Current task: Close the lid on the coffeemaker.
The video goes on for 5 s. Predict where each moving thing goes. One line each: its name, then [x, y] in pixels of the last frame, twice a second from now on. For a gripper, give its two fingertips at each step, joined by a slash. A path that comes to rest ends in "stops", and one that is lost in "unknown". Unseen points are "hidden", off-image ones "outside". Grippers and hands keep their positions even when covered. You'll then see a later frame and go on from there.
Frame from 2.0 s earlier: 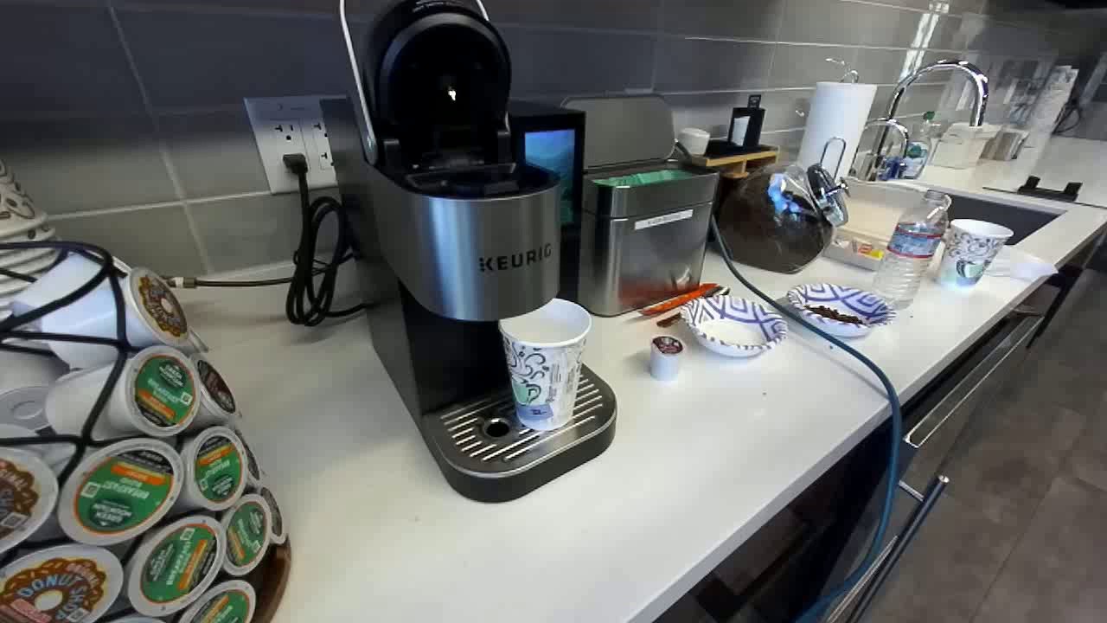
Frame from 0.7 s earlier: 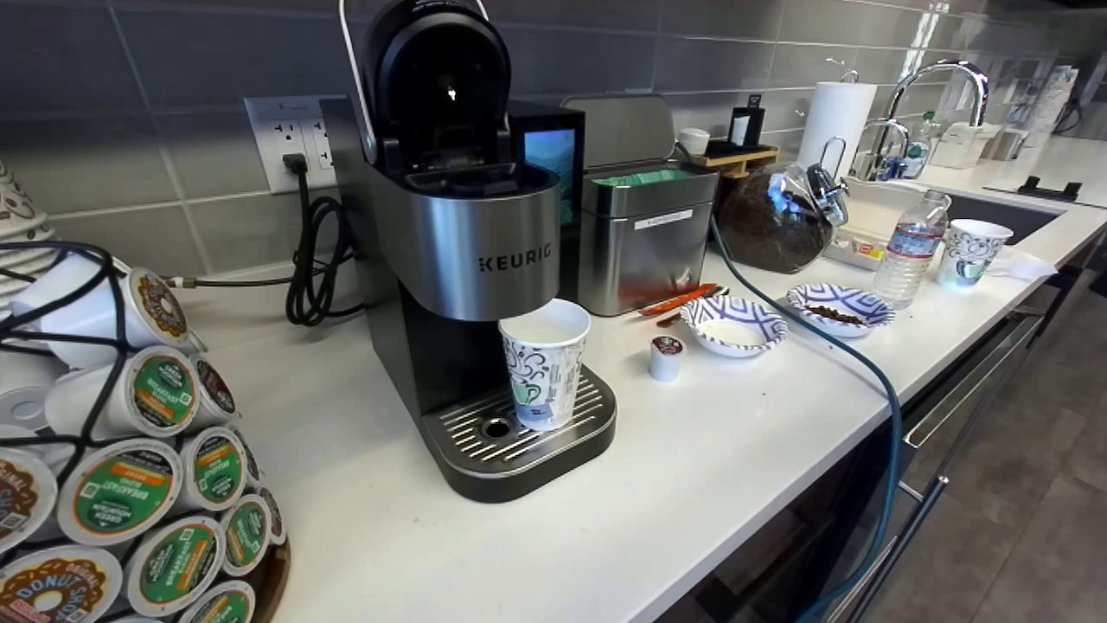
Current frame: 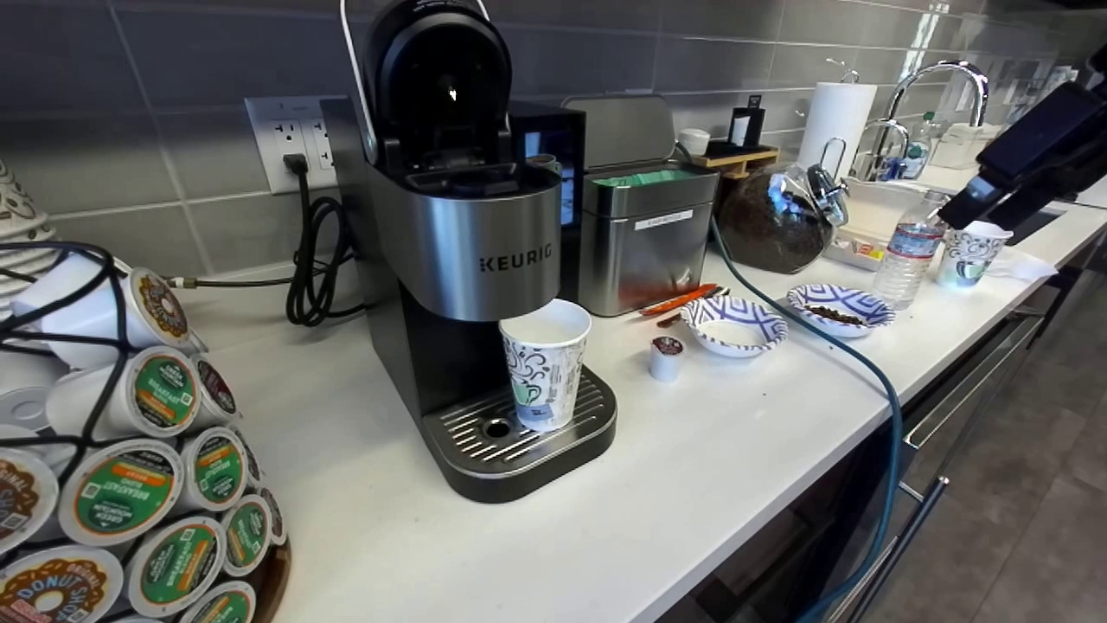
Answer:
black robot gripper: [943, 215]/[984, 230] [832, 148]/[874, 164] [697, 38]/[726, 67] [665, 2]/[689, 7] [666, 0]/[684, 2] [670, 0]/[681, 1] [662, 3]/[666, 4] [580, 28]/[580, 35] [525, 38]/[521, 51] [487, 30]/[481, 57] [467, 10]/[460, 54]

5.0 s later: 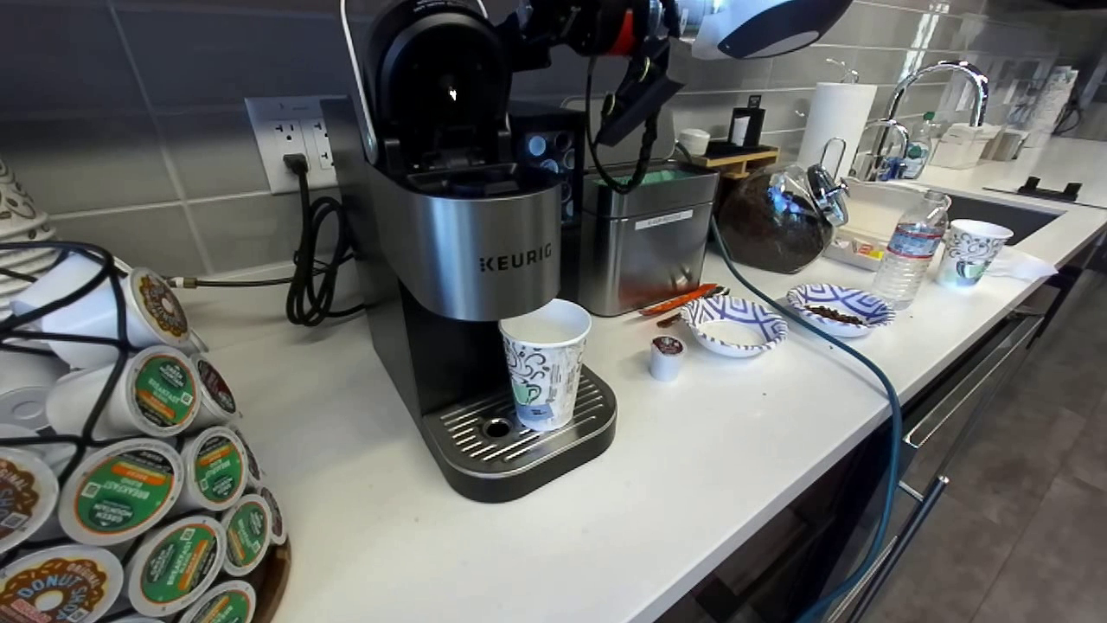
silver and black coffeemaker lid: [436, 69] [437, 69] [444, 78] [452, 87] [458, 95] [444, 78] stops
black robot gripper: [467, 10]/[460, 54] [467, 1]/[460, 42] [483, 0]/[476, 38] [500, 0]/[492, 35] [525, 0]/[515, 49] [538, 1]/[518, 110] [546, 0]/[529, 79] [532, 0]/[518, 48] [508, 0]/[494, 32] [482, 0]/[467, 20] [459, 0]/[443, 13]

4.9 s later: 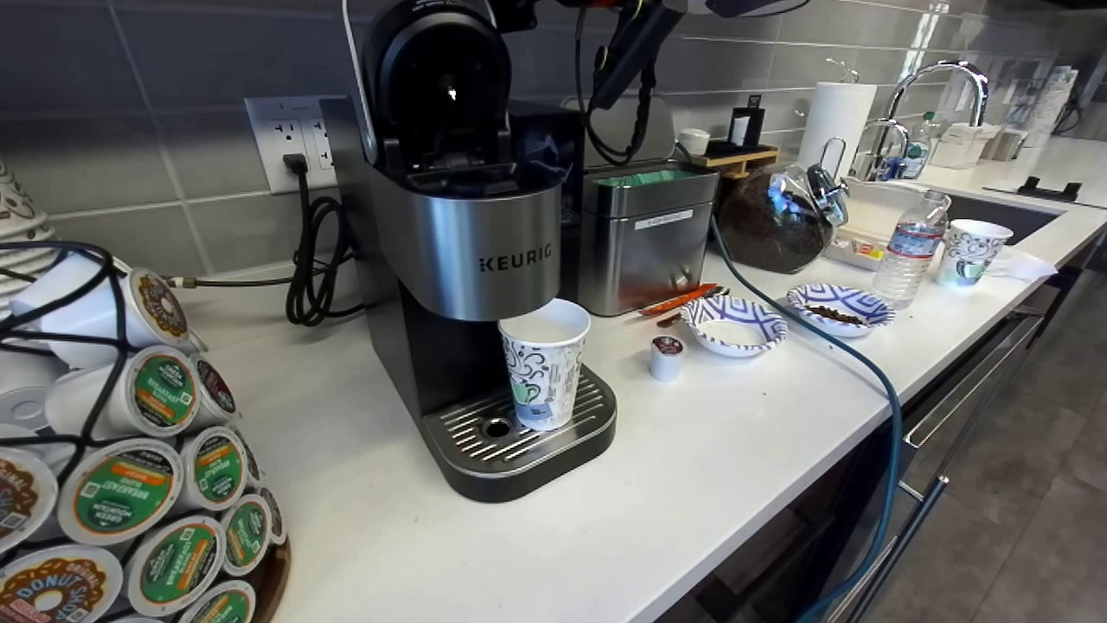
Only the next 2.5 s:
silver and black coffeemaker lid: [436, 69] [445, 97] [455, 125] [464, 151] stops
black robot gripper: [458, 0]/[443, 10] [461, 0]/[443, 33] [463, 0]/[444, 55] [472, 0]/[452, 75] [578, 0]/[558, 50] [685, 0]/[664, 26]

